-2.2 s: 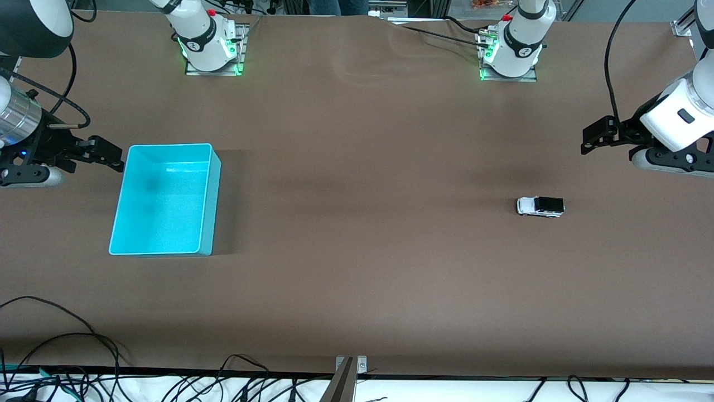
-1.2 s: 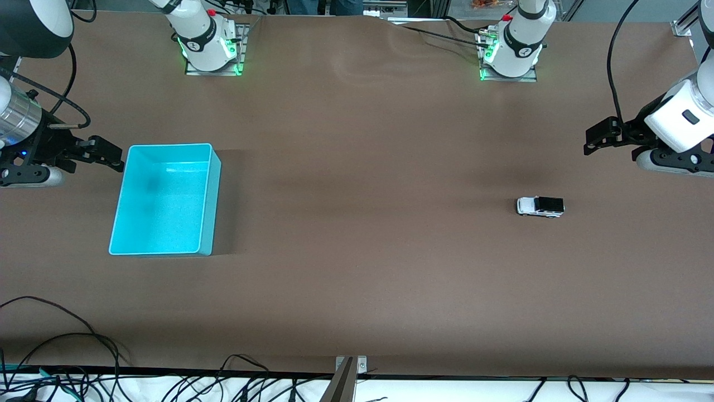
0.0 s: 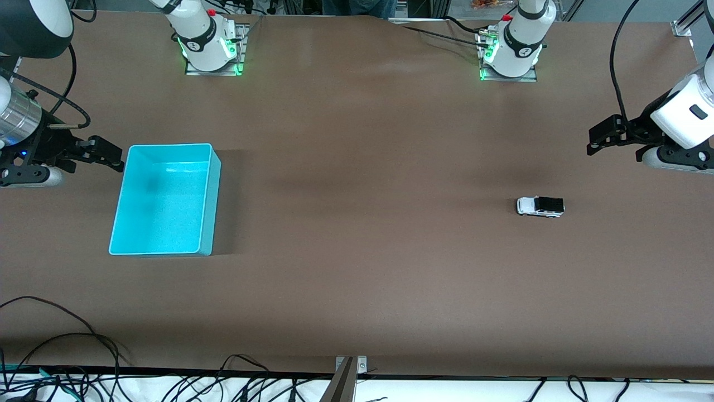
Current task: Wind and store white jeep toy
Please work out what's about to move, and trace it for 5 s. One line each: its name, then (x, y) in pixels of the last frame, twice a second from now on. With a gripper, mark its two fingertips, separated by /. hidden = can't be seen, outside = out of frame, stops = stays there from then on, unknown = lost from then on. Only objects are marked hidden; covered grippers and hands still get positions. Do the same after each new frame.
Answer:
robot's left gripper: (590, 150)/(635, 156) (590, 150)/(635, 156) (588, 150)/(633, 156) (589, 151)/(633, 157) (578, 160)/(620, 166) (558, 171)/(595, 181) (545, 190)/(574, 211) (549, 190)/(568, 216) (546, 189)/(560, 217) (544, 194)/(552, 222) (545, 192)/(550, 220)

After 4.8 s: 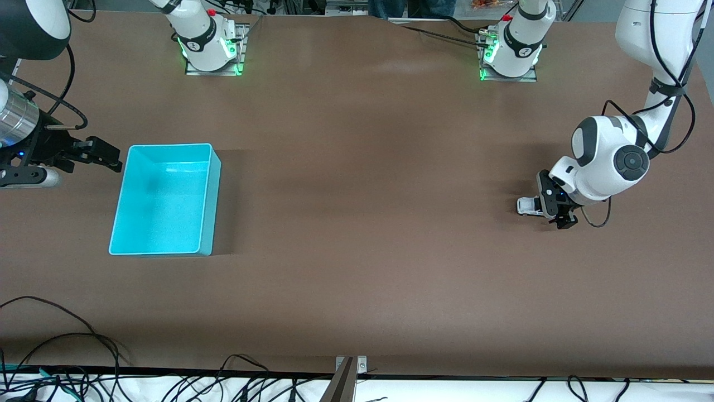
white toy jeep: (540, 207) (540, 207) (540, 208) (547, 208) (566, 208) (590, 209) (607, 210) (614, 210) (595, 208) (554, 206) (492, 204)
robot's left gripper: (546, 193)/(552, 221) (544, 196)/(548, 220) (544, 201)/(546, 216) (546, 201)/(548, 216) (571, 200)/(573, 215) (594, 201)/(596, 216) (611, 202)/(614, 217) (620, 202)/(623, 218) (635, 196)/(638, 226) (639, 204)/(652, 236) (610, 218)/(635, 246)

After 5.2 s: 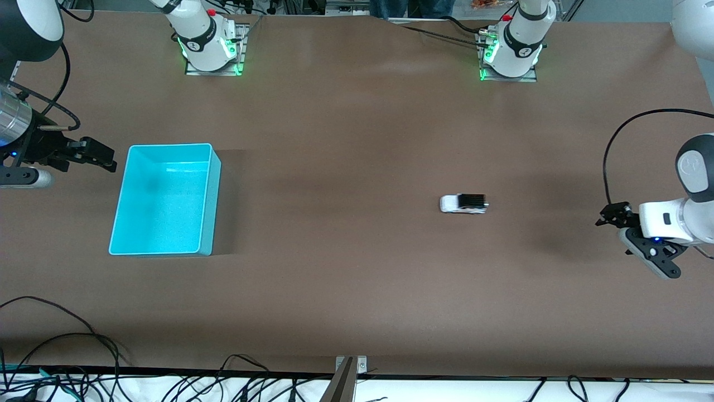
white toy jeep: (464, 203) (384, 201) (301, 200) (239, 199) (239, 199) (239, 199) (239, 199) (239, 198) (237, 198) (217, 196) (171, 193)
robot's left gripper: (599, 222)/(626, 248) (566, 211)/(599, 226) (555, 196)/(590, 209) (560, 174)/(596, 182) (578, 160)/(616, 168) (586, 159)/(625, 166) (590, 152)/(631, 161) (594, 142)/(636, 151) (592, 142)/(635, 152) (603, 148)/(647, 159) (605, 153)/(650, 164)
robot's right gripper: (69, 167)/(112, 168) (70, 166)/(113, 166) (71, 166)/(114, 166) (73, 166)/(116, 166) (110, 185)/(151, 171) (169, 208)/(189, 177) (212, 214)/(217, 183) (234, 209)/(238, 181) (237, 203)/(238, 189) (220, 206)/(221, 189) (167, 202)/(167, 184)

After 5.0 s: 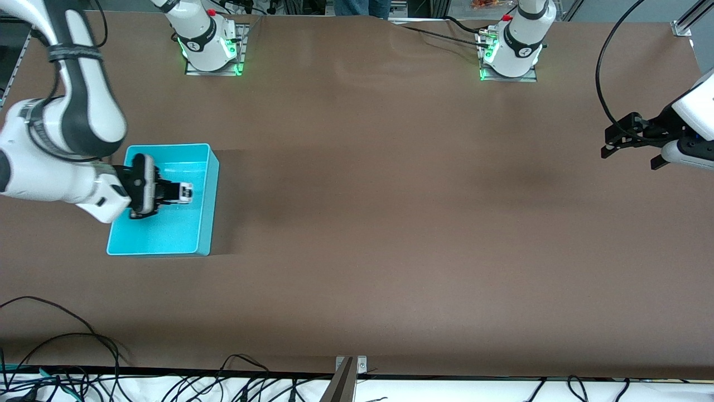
white toy jeep: (171, 193) (155, 192) (166, 188) (174, 184) stops
robot's right gripper: (166, 202)/(167, 184) (153, 199)/(154, 182) (166, 193)/(167, 178) (170, 192)/(171, 173) (160, 201)/(162, 171) (124, 209)/(138, 176) (90, 207)/(123, 186) (64, 189)/(105, 183) (47, 164)/(92, 161) (52, 150)/(97, 147) (42, 150)/(88, 149)

